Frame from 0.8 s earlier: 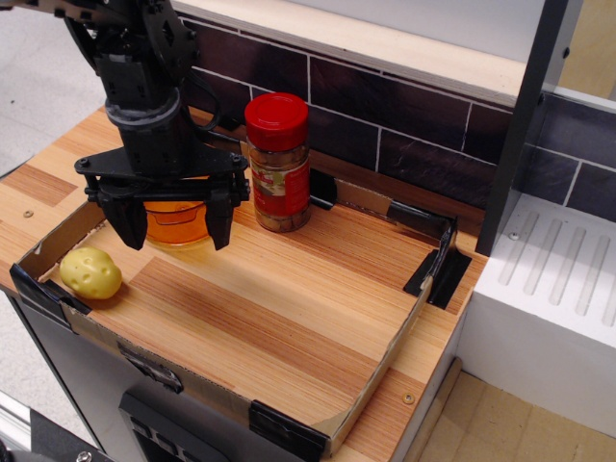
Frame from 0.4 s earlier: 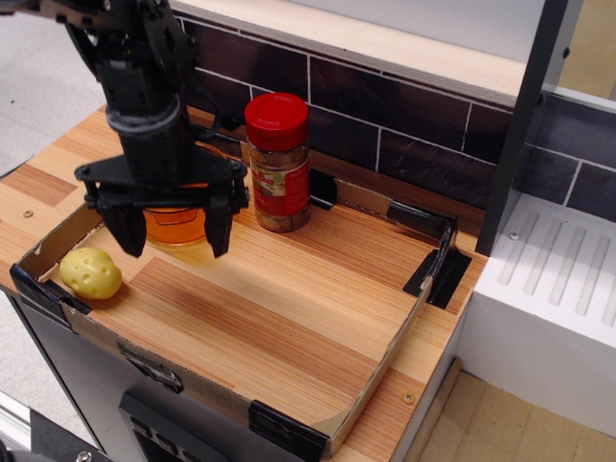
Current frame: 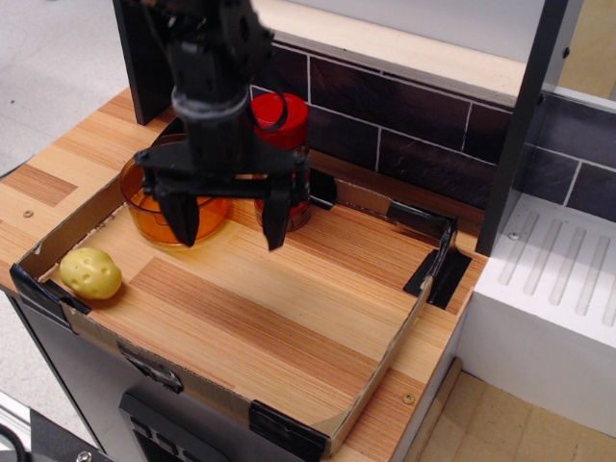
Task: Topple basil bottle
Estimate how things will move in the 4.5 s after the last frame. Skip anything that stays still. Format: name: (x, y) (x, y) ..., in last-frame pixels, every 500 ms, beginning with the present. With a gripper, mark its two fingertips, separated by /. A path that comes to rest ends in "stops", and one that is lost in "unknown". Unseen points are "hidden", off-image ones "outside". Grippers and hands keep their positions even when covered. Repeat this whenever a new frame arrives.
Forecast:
basil bottle with red cap: (279, 163) (279, 163) (279, 163) (277, 163) (276, 163) (282, 168) (315, 192) (321, 225) (308, 240) (303, 258)
black gripper: (189, 245)/(274, 249) (219, 210)/(304, 210) (236, 183)/(320, 179) (235, 168)/(316, 162) (233, 154)/(311, 145) (237, 149)/(313, 141) (262, 180)/(335, 186) (264, 242)/(338, 251) (256, 275)/(333, 283) (255, 277)/(336, 284)

